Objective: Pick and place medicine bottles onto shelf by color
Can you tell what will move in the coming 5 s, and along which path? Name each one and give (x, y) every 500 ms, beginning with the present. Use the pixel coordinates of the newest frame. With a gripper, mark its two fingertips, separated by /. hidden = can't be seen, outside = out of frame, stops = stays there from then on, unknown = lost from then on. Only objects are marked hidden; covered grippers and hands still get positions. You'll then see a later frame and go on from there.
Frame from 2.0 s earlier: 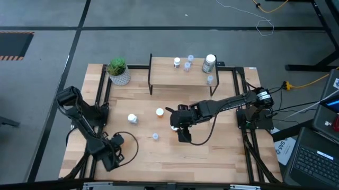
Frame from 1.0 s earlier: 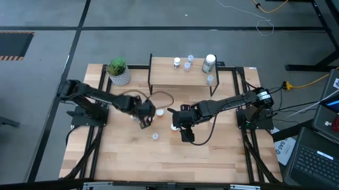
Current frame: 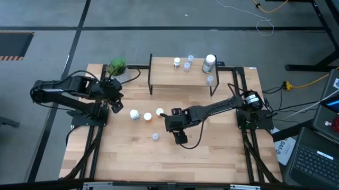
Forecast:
robot's right gripper: (174, 134)/(173, 125) (175, 130)/(175, 121) (176, 132)/(175, 123) (176, 132)/(175, 123) (174, 132)/(173, 123) (174, 127)/(174, 120) (180, 91)/(181, 83) (191, 73)/(194, 67) (187, 76)/(190, 70) stops

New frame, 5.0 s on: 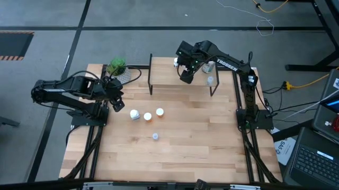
robot's right gripper: (186, 76)/(190, 69) (185, 75)/(189, 68) (183, 75)/(188, 66) (174, 95)/(176, 87) (161, 128)/(159, 117) (157, 143)/(154, 132) (156, 143)/(153, 132) (156, 141)/(154, 133) (159, 130)/(159, 125) (168, 83)/(169, 78) (162, 65)/(164, 61)

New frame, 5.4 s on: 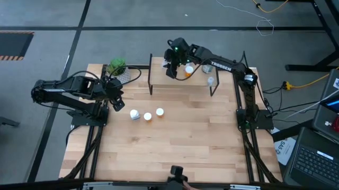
robot's left gripper: (124, 92)/(124, 93) (124, 92)/(124, 93) (124, 92)/(124, 93) (124, 92)/(124, 93) (124, 92)/(124, 93) (125, 97)/(125, 97) (128, 100)/(129, 104) stops
robot's right gripper: (164, 66)/(165, 62) (164, 67)/(166, 61) (165, 63)/(168, 57) (165, 112)/(163, 105) (161, 119)/(160, 111) (158, 119)/(158, 108) (159, 119)/(159, 107) (159, 117)/(160, 106) (159, 118)/(160, 109) (159, 118)/(160, 109) (164, 116)/(165, 110)

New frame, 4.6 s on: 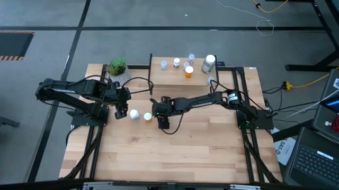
robot's left gripper: (127, 99)/(128, 104) (127, 99)/(128, 104) (127, 99)/(128, 104) (127, 99)/(128, 104) (127, 99)/(128, 104) (127, 97)/(129, 102) (128, 97)/(130, 102) (128, 97)/(130, 102) (132, 101)/(133, 107) (135, 108)/(137, 115) (137, 109)/(138, 116)
robot's right gripper: (159, 117)/(160, 110) (167, 115)/(168, 109) (179, 104)/(180, 97) (189, 82)/(193, 75) (203, 77)/(208, 71) (194, 84)/(198, 79) (192, 79)/(197, 74) (190, 76)/(195, 70) (205, 75)/(211, 68) (215, 83)/(219, 75) (224, 80)/(228, 72)

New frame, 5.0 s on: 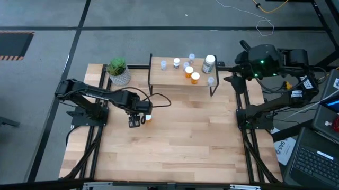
white square medicine bottle: hidden hidden (137, 114) (137, 114) (137, 114) (137, 114) (138, 114) hidden hidden (143, 101) (154, 79)
robot's left gripper: (137, 109)/(138, 116) (130, 111)/(131, 119) (133, 106)/(135, 113) (135, 107)/(136, 115) (135, 106)/(137, 114) (135, 108)/(136, 116) (136, 108)/(137, 115) (137, 108)/(139, 116) (138, 111)/(140, 116) (145, 95)/(146, 101) (157, 65)/(160, 69)

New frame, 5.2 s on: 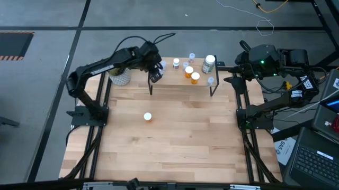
orange pill bottle with white cap: (148, 117) (148, 117) (148, 117) (148, 117) (148, 117) (148, 117) (148, 117) (148, 117) (149, 117) (156, 111) (165, 103)
robot's left gripper: (156, 67)/(159, 71) (156, 64)/(160, 71) (164, 69)/(166, 78) (135, 99)/(136, 109) (141, 106)/(143, 115) (148, 110)/(149, 119) (149, 108)/(150, 119) (148, 111)/(149, 121) (149, 112)/(151, 122) (150, 114)/(151, 120) (169, 89)/(170, 96)

